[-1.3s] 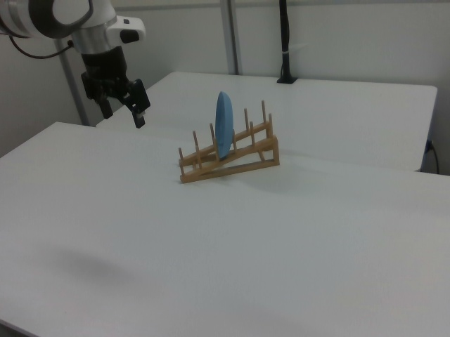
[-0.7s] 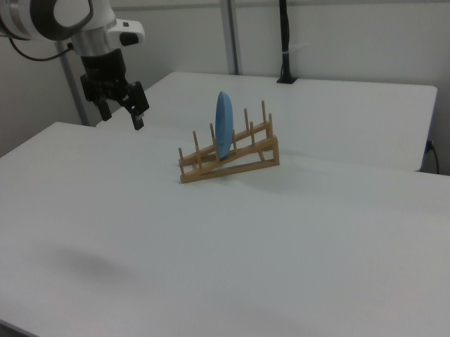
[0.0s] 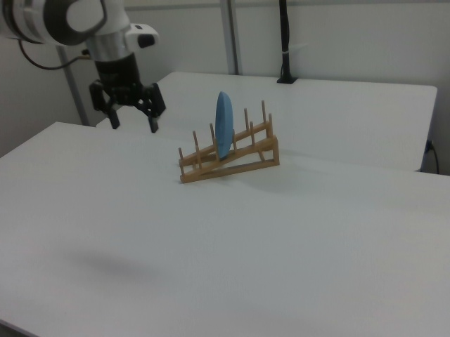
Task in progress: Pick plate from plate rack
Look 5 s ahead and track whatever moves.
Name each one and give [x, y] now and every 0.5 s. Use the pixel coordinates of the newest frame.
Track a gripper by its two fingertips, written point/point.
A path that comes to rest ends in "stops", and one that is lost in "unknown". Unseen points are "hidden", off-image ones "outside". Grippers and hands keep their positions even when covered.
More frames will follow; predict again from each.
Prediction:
blue plate: [224, 125] [224, 125] [224, 125] [224, 125] [224, 125] [225, 120] [214, 117] [179, 117] [143, 116] [134, 148] [131, 186]
gripper: [154, 130]/[119, 127] [220, 115]/[190, 113] [244, 101]/[216, 98] [236, 117]/[210, 113] [239, 123]/[216, 118] [236, 123]/[225, 121] [234, 121]/[231, 120] [227, 77]/[225, 76] [175, 96]/[173, 95] [134, 161]/[131, 159] [152, 210]/[150, 209]

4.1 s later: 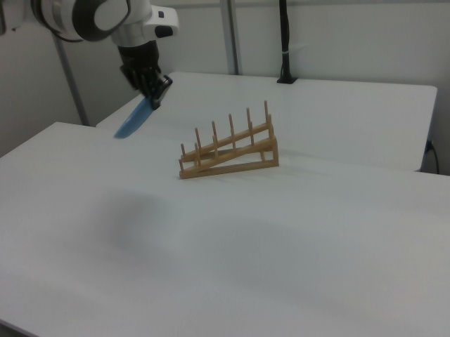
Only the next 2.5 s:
blue plate: [137, 116] [134, 154] [130, 192] [127, 231] stops
gripper: [158, 107]/[156, 106] [136, 173]/[133, 171] [154, 217]/[151, 215] [157, 239]/[155, 237] [174, 229]/[153, 218] [166, 166]/[140, 149]

